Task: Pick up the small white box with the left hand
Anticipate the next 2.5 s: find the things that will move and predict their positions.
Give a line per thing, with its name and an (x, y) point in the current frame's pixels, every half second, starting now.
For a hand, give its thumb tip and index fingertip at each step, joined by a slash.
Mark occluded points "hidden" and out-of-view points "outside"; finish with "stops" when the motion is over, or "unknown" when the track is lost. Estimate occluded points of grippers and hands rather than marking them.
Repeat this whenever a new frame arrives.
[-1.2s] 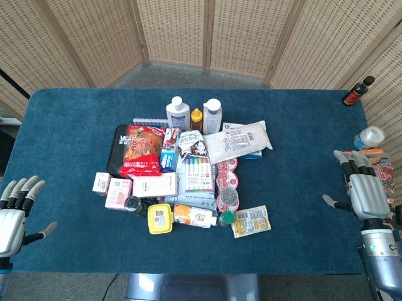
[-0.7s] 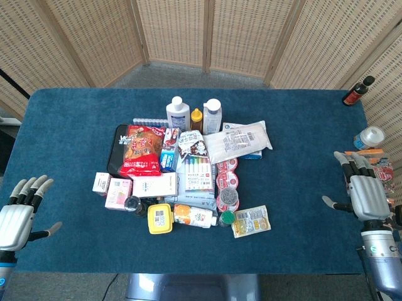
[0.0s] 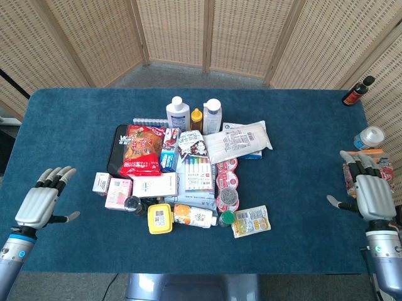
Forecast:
small white box: (102, 183) (102, 183) (102, 183) (98, 188) (84, 182) (67, 165)
left hand: (79, 213)/(75, 170) (94, 203)/(93, 162) (105, 201)/(106, 162) (103, 200)/(103, 176) (89, 193)/(87, 170) (74, 178)/(68, 151)
right hand: (327, 196)/(341, 152) (334, 197)/(349, 153) (339, 198)/(357, 154) (340, 199)/(360, 154) (335, 199)/(353, 154) (334, 200)/(352, 156)

